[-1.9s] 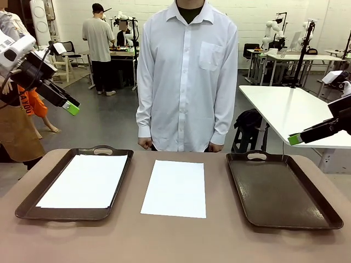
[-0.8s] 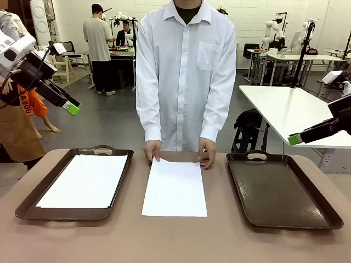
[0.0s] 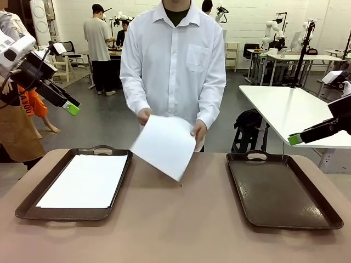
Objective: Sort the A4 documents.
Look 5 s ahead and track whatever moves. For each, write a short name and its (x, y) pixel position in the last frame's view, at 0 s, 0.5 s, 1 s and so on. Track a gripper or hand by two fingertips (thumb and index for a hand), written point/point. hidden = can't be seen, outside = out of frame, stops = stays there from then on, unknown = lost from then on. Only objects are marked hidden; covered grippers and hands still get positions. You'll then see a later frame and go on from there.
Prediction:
white A4 paper sheet: (165, 146) (178, 138) (178, 135) (177, 133) (179, 130) (182, 127) (185, 124) (184, 124) (182, 123) (180, 122) (179, 121)
hand on the left: (151, 116)/(148, 123) (154, 114)/(150, 121) (147, 117)/(143, 124) (141, 120)/(137, 126) (117, 129)/(103, 138) (109, 138)/(90, 147) (114, 138)/(93, 147) (119, 138)/(98, 146) (121, 138)/(99, 146) stops
hand on the right: (192, 134)/(196, 146) (194, 111)/(199, 118) (196, 116)/(202, 121) (198, 121)/(205, 123) (200, 124)/(208, 125) (200, 122)/(209, 122) (205, 120)/(213, 121) (206, 121)/(215, 122) (205, 121)/(215, 123) stops
robot's left gripper: (78, 113)/(79, 107) (78, 113)/(79, 107) (78, 113)/(79, 107) (78, 113)/(79, 107) (78, 113)/(79, 107) (78, 113)/(79, 107) (78, 113)/(79, 108) (110, 114)/(107, 119) (138, 117)/(134, 131) (150, 113)/(144, 129) (159, 113)/(154, 130)

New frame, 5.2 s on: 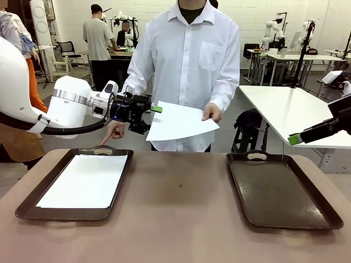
white A4 paper sheet: (179, 121) (178, 120) (177, 119) (178, 120) (178, 121) (179, 131) (172, 139) (158, 142) (128, 152) (104, 152) (97, 158)
hand on the right: (203, 119)/(213, 121) (201, 119)/(211, 120) (201, 118)/(211, 119) (201, 118)/(211, 120) (202, 118)/(212, 120) (205, 119)/(211, 124) (206, 143)/(209, 147) (212, 148)/(214, 151) stops
robot's left gripper: (162, 113)/(158, 130) (169, 119)/(166, 135) (168, 120)/(166, 129) (166, 122)/(165, 123) (166, 122)/(166, 123) (164, 123)/(164, 123) (165, 124)/(165, 124) (165, 124)/(165, 124) (143, 132)/(143, 132) (106, 132)/(106, 132) (97, 136)/(97, 136)

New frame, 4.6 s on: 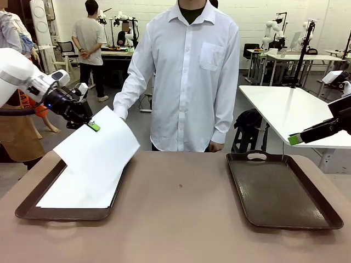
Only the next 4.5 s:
white A4 paper sheet: (99, 152) (97, 159) (95, 166) (93, 171) (90, 173) (88, 175) (87, 176) (86, 178) stops
robot's left gripper: (101, 131)/(100, 132) (97, 138)/(97, 138) (91, 139)/(91, 140) (87, 154)/(86, 155) (80, 160)/(80, 160) (79, 163)/(79, 163) (81, 164)/(74, 167) (83, 160)/(67, 166) (82, 158)/(62, 164) (82, 157)/(62, 164)

